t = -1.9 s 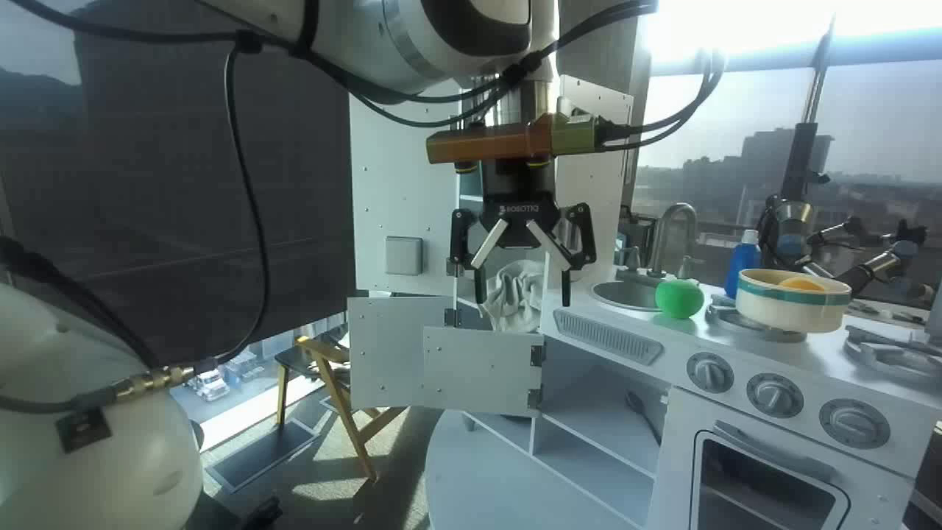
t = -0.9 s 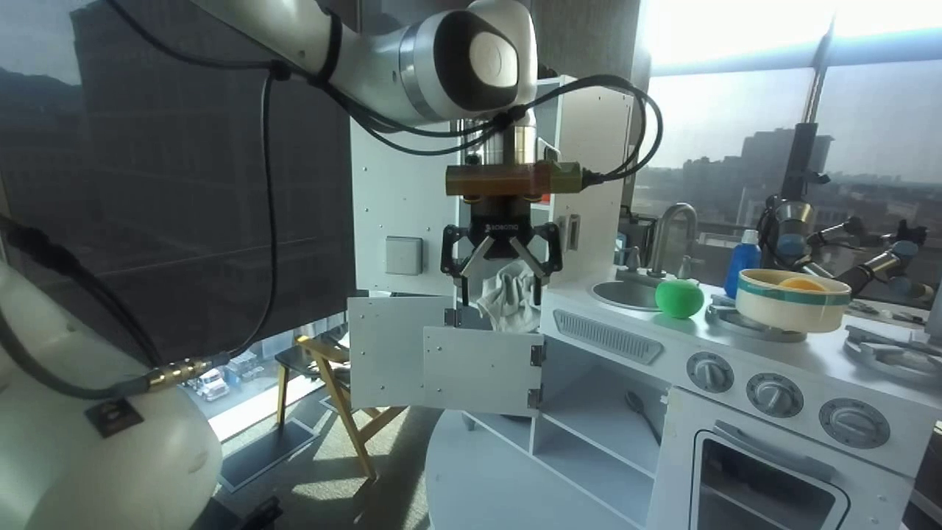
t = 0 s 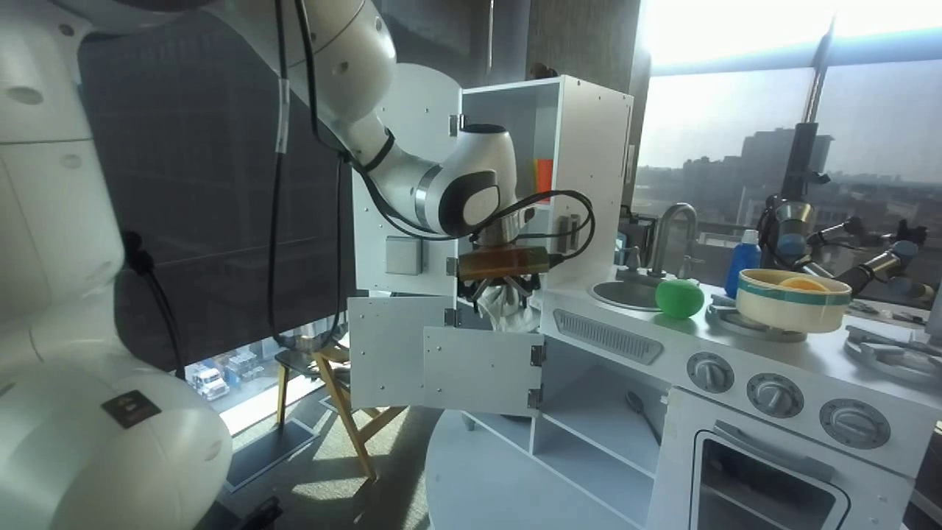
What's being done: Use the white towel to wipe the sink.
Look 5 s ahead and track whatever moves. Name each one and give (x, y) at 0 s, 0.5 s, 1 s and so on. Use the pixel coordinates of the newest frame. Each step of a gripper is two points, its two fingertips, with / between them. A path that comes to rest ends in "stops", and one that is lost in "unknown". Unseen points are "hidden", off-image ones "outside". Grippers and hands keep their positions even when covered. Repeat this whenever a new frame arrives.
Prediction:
white towel: (512, 297) (512, 297) (512, 297) (513, 299) (514, 302) (516, 301) (517, 294) (496, 276) (472, 275) (509, 285) (575, 252)
yellow cup: hidden hidden hidden hidden hidden hidden hidden hidden (518, 289) hidden (492, 281)
gripper: (522, 305)/(478, 310) (529, 297)/(488, 308) (517, 278)/(479, 290) (518, 285)/(480, 295) (523, 299)/(495, 306) (514, 302)/(508, 303) (522, 301)/(518, 303) (501, 234)/(496, 236) (468, 251)/(463, 252) (512, 250)/(506, 251) (580, 192)/(573, 194)

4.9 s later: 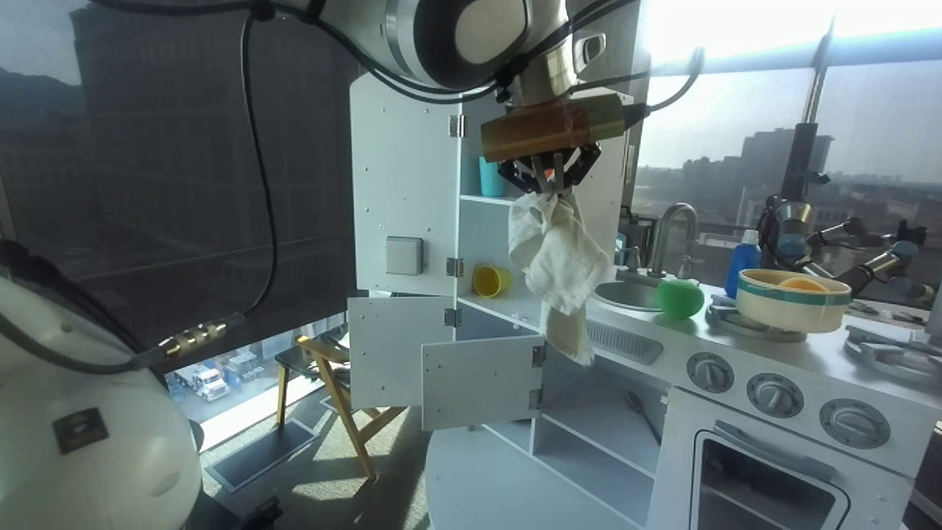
white towel: (558, 264) (619, 225) (633, 249) (631, 272) (629, 293) stops
gripper: (560, 209)/(553, 210) (626, 167)/(619, 169) (639, 200)/(634, 202) (629, 270)/(624, 271) (610, 306)/(605, 306) (618, 306)/(613, 307) (623, 316)/(618, 317) (608, 303)/(603, 304) (623, 314)/(618, 315) (600, 295)/(596, 296) (605, 295)/(601, 296)

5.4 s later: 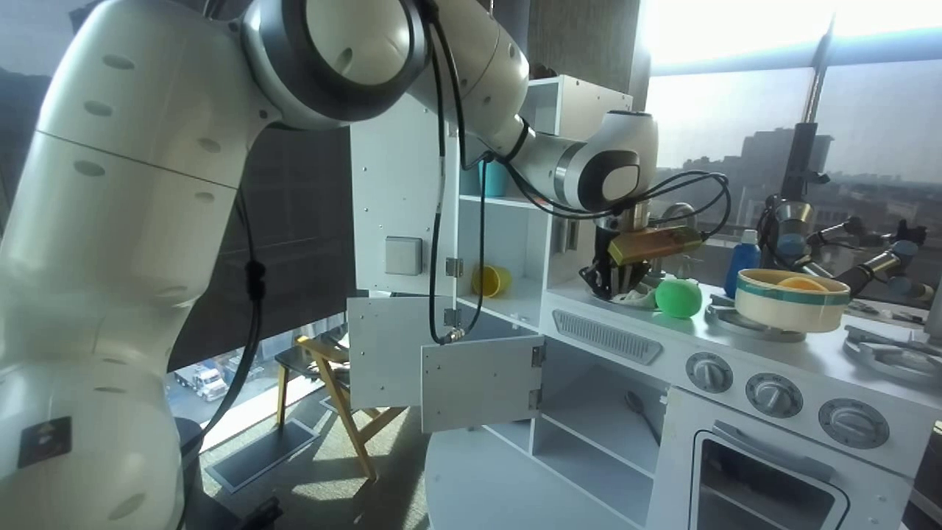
white towel: (630, 294) (625, 287) (610, 273) (557, 283) (484, 327) (458, 337) (484, 305) (517, 289) (518, 298) stops
small white cabinet door: (480, 383) (480, 383) (480, 383) (480, 383) (480, 383) (481, 377) (486, 363) stops
gripper: (613, 309)/(609, 311) (606, 289)/(602, 290) (608, 248)/(603, 250) (545, 245)/(540, 246) (469, 292)/(464, 293) (456, 294)/(452, 297) (489, 260)/(485, 264) (531, 235)/(528, 239) (529, 258)/(525, 261) (532, 258)/(524, 265) (529, 248)/(505, 271)

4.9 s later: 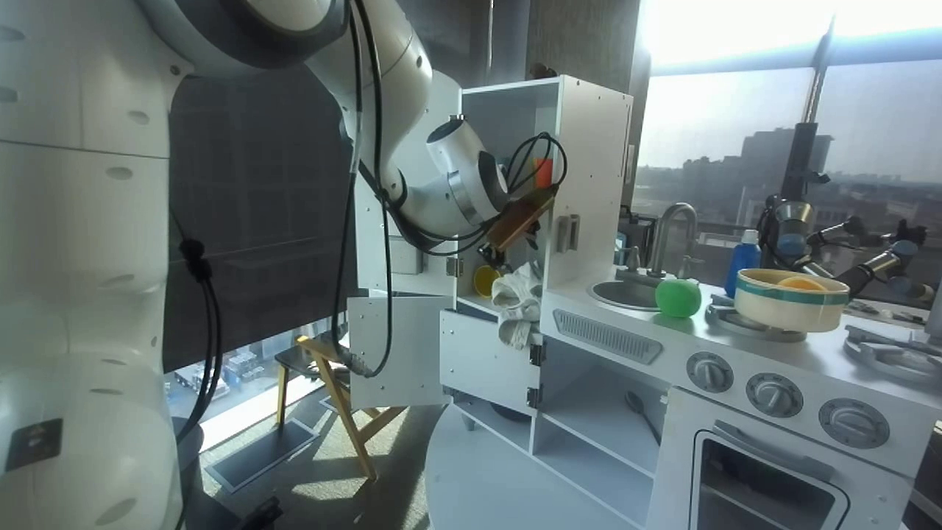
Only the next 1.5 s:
gripper: (532, 248)/(510, 270) (490, 256)/(461, 278) (490, 253)/(451, 265) (515, 266)/(464, 276)

